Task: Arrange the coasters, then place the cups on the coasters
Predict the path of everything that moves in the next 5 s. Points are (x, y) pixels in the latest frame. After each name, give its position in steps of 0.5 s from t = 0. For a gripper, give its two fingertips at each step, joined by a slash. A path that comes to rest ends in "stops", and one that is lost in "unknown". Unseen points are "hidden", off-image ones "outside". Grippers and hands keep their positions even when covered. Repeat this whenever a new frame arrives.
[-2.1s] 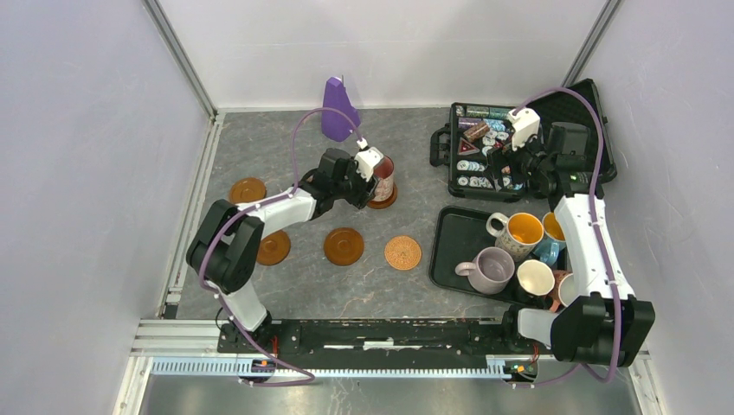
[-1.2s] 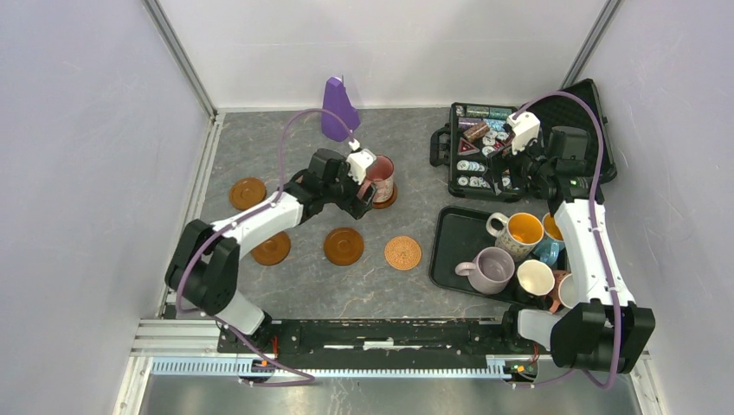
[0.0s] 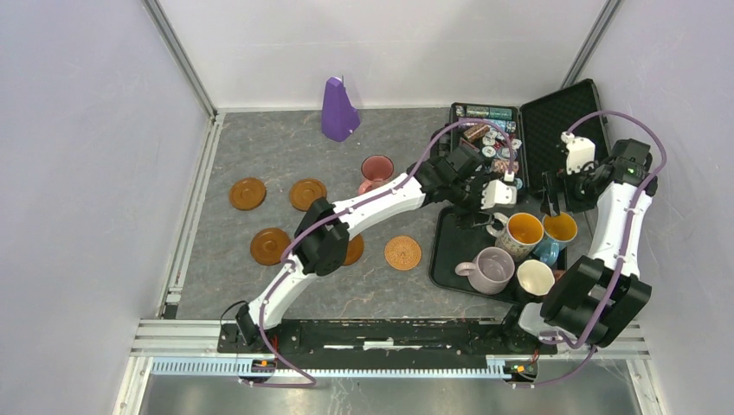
white patterned mug with orange interior: (517, 234) (519, 236) (518, 237) (491, 229) (478, 230) (478, 231) (472, 228) (464, 224) (448, 151) (322, 127) (308, 155)
robot's left gripper: (485, 203)/(483, 230) (498, 218)/(494, 239) (491, 227)/(490, 234) (463, 224)/(463, 230) (448, 225)/(449, 236) (458, 224)/(459, 242) (456, 233)/(456, 241) (446, 227)/(448, 233) (439, 173)/(443, 179) (323, 138)/(329, 141) (288, 189)/(293, 191)
robot's right gripper: (542, 208)/(571, 200) (544, 215)/(572, 207) (543, 215)/(570, 207) (543, 214)/(569, 206) (543, 213)/(570, 205) (543, 213)/(571, 205) (543, 213)/(571, 206) (539, 210)/(565, 203) (536, 196)/(561, 192) (517, 174)/(542, 167) (498, 167)/(522, 160)

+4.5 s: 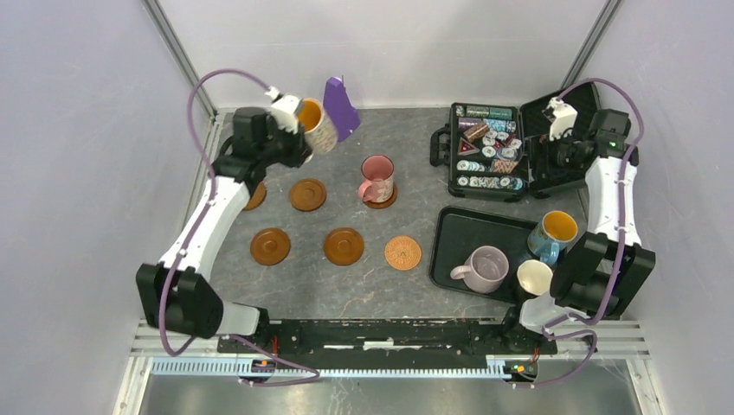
white patterned mug with orange interior: (314, 126) (307, 157) (304, 179) stops
robot's left gripper: (307, 147)/(313, 150) (289, 193)/(294, 195) (293, 193)/(299, 196) (295, 197)/(300, 200) (294, 194)/(299, 197) (293, 194)/(300, 200) (281, 175)/(303, 193) (319, 140)/(338, 166) (400, 201)/(409, 233) (418, 201)/(427, 233) (418, 200)/(426, 232)
robot's right gripper: (513, 171)/(538, 164) (497, 167)/(521, 159) (499, 166)/(524, 157) (500, 168)/(525, 159) (500, 168)/(526, 158) (500, 168)/(526, 159) (501, 169)/(526, 159) (505, 169)/(533, 159) (530, 172)/(561, 164) (576, 221)/(604, 202) (572, 253)/(588, 231)

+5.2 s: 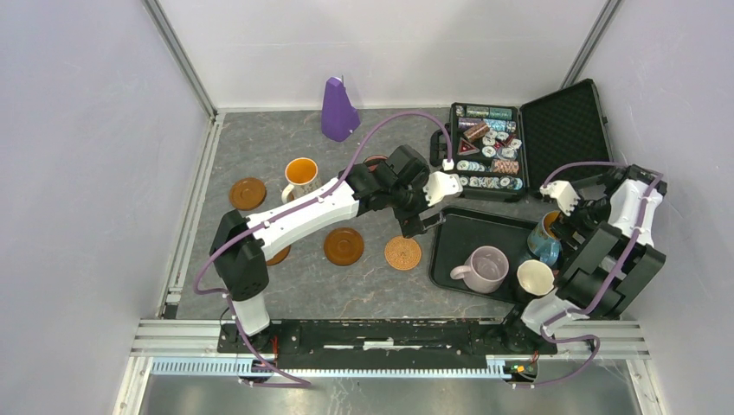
blue mug with orange interior: (549, 236) (541, 235) (524, 231) (509, 226) (498, 223) (485, 221) (472, 219) (471, 220) (476, 221) stops
robot's left gripper: (416, 200)/(425, 231) (414, 197)/(424, 228) (414, 194)/(424, 225) (414, 193)/(425, 224) (416, 197)/(428, 227) (420, 203)/(433, 231) (430, 210)/(444, 236) (440, 218)/(452, 239) (449, 225)/(458, 242) (453, 232)/(458, 240) (454, 231)/(457, 237)
robot's right gripper: (564, 255)/(578, 233) (550, 249)/(564, 229) (533, 242)/(547, 225) (512, 240)/(530, 225) (498, 238)/(519, 228) (483, 237)/(503, 228) (473, 239)/(492, 230) (472, 238)/(490, 229) (501, 215)/(524, 208) (514, 209)/(539, 204) (518, 208)/(542, 204)

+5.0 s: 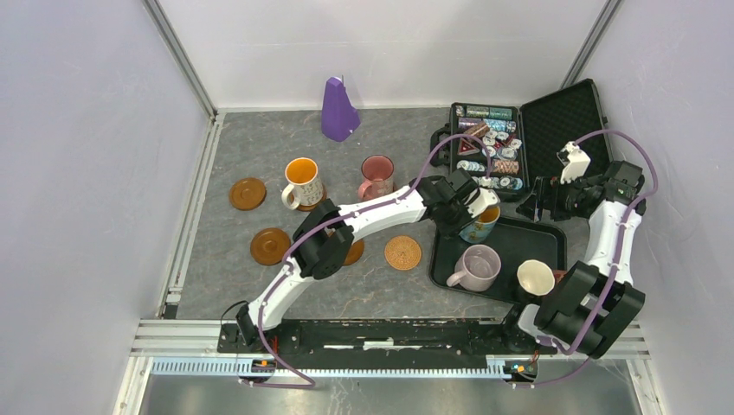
blue mug with orange interior: (479, 221) (479, 168) (323, 94) (268, 150) (244, 177) (242, 180) (240, 182) (238, 182) (237, 182) (237, 182) hidden
robot's left gripper: (454, 231)/(457, 236) (455, 182)/(458, 188) (315, 120)/(320, 122) (232, 183)/(238, 184) (236, 197)/(241, 199) (231, 200)/(235, 202) (230, 204)/(235, 206) (226, 201)/(234, 205) (223, 199)/(235, 206) (201, 177)/(228, 187) (230, 116)/(261, 135)
robot's right gripper: (518, 208)/(543, 204) (519, 201)/(544, 197) (507, 187)/(531, 182) (489, 179)/(512, 171) (489, 174)/(513, 164) (490, 176)/(515, 167) (491, 178)/(515, 168) (491, 180)/(515, 170) (491, 181)/(515, 171) (491, 182)/(515, 171) (496, 177)/(522, 165)

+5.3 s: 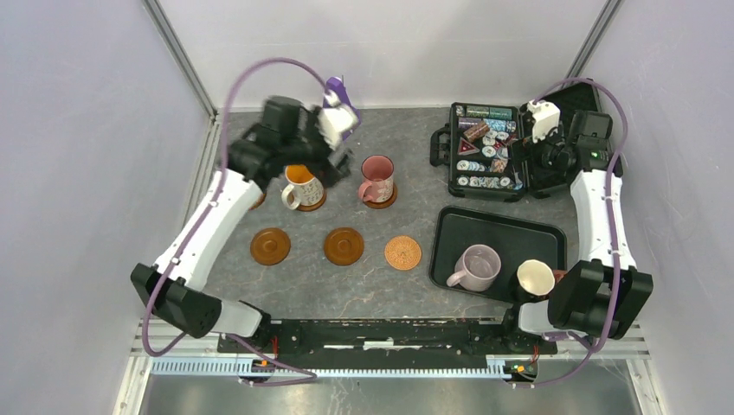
lilac mug: (476, 268) (476, 268) (476, 268) (478, 267) (480, 264) (478, 246) (404, 202) (322, 220) (273, 232) (266, 237) (266, 240)
robot's left gripper: (332, 145)/(351, 173) (415, 235)/(426, 267) (452, 265)/(462, 290) (456, 267)/(461, 278) (458, 268)/(461, 273) (458, 254)/(460, 259) (390, 213)/(394, 218) (295, 233)/(299, 237) (253, 249)/(258, 251) stops
robot's right gripper: (506, 171)/(535, 158) (528, 195)/(557, 183) (537, 209)/(565, 196) (538, 213)/(565, 200) (538, 215)/(565, 201) (537, 214)/(563, 201) (528, 212)/(553, 201) (506, 201)/(528, 187) (498, 195)/(520, 182) stops

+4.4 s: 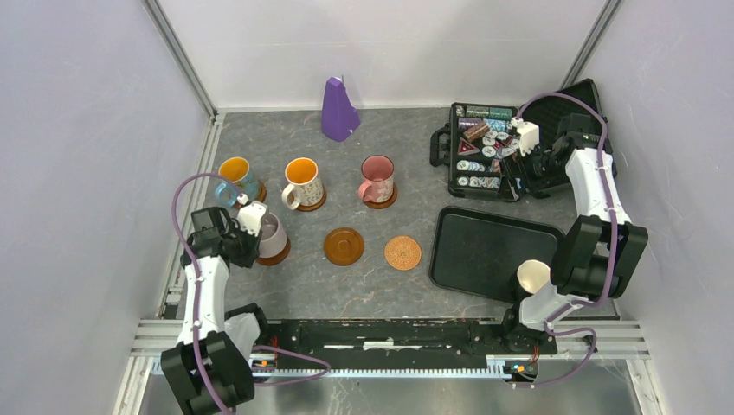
robot's left gripper: (252, 251)/(257, 254) (253, 252)/(258, 254) (248, 255)/(260, 262) (247, 264)/(265, 275) (226, 227)/(254, 244) (299, 177)/(318, 206) (384, 207)/(396, 237) (390, 203)/(404, 232) (409, 196)/(421, 224) (416, 196)/(427, 223) (418, 194)/(430, 221)
robot's right gripper: (498, 195)/(520, 183) (499, 198)/(521, 186) (499, 198)/(521, 186) (498, 200)/(520, 187) (497, 201)/(519, 188) (503, 198)/(523, 181) (525, 224)/(545, 199) (556, 237)/(580, 208) (591, 272)/(616, 239) (577, 294)/(602, 264) (572, 293)/(597, 265)

